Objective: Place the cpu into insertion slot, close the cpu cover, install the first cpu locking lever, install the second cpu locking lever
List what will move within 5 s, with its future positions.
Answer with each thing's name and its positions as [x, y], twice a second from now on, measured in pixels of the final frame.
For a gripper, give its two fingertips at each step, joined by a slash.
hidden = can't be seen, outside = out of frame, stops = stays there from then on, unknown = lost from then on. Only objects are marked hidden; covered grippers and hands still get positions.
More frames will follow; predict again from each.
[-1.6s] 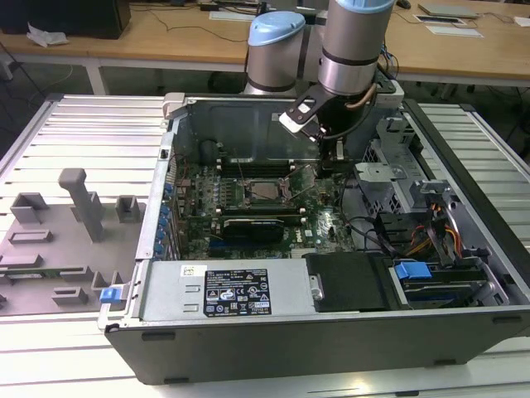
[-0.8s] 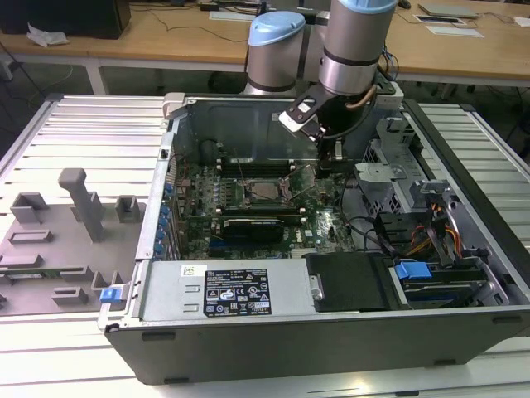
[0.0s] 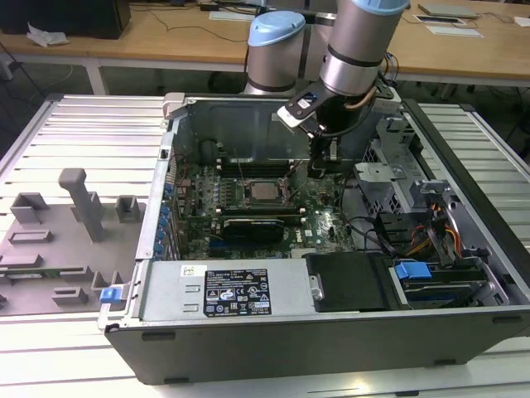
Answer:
metal CPU socket cover: [295, 180] [290, 180] [285, 179] [273, 186] [266, 191] stops
gripper: [312, 176]/[312, 176] [306, 176]/[306, 176] [299, 176]/[299, 176] [293, 176]/[293, 176] [286, 178]/[286, 178] [280, 179]/[280, 179] [274, 181]/[274, 181] stops

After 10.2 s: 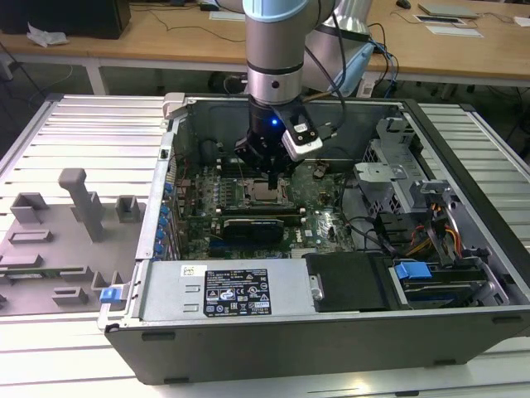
gripper: [274, 187]/[274, 187] [270, 187]/[270, 187] [270, 187]/[270, 187] [266, 188]/[265, 188] [255, 191]/[255, 191] stops

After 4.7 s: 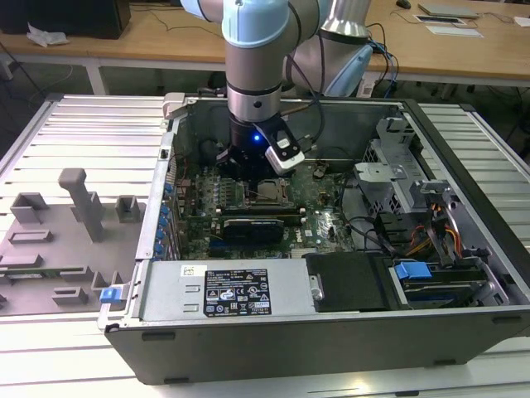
gripper: [255, 194]/[254, 194] [255, 193]/[255, 193] [255, 189]/[255, 189] [256, 189]/[256, 189] [263, 189]/[262, 189] [266, 188]/[265, 188] [266, 181]/[266, 181] [267, 177]/[266, 177] stops

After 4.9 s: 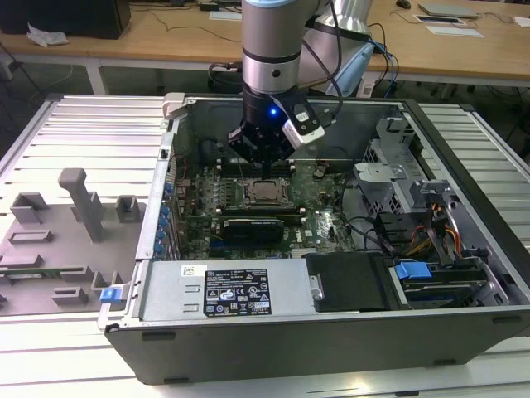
gripper: [267, 177]/[266, 177] [266, 177]/[266, 177] [262, 177]/[262, 177] [255, 177]/[254, 177] [250, 177]/[249, 177] [246, 177]/[245, 177] [243, 177]/[242, 177] [238, 177]/[238, 177] [234, 174]/[234, 174] [232, 168]/[232, 168] [230, 162]/[230, 162]

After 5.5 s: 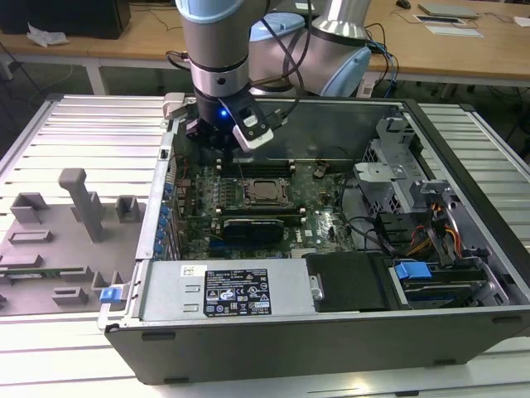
CPU locking lever: [241, 170] [241, 170] [243, 170] [249, 171] [255, 172] [261, 172] stops
gripper: [230, 160]/[230, 160] [232, 160]/[232, 160] [238, 161]/[237, 161] [242, 161]/[242, 161] [248, 161]/[248, 161] [258, 161]/[258, 161] [264, 162]/[263, 162] [265, 163]/[265, 163] [267, 165]/[267, 165] [271, 166]/[270, 166] [272, 168]/[272, 168]

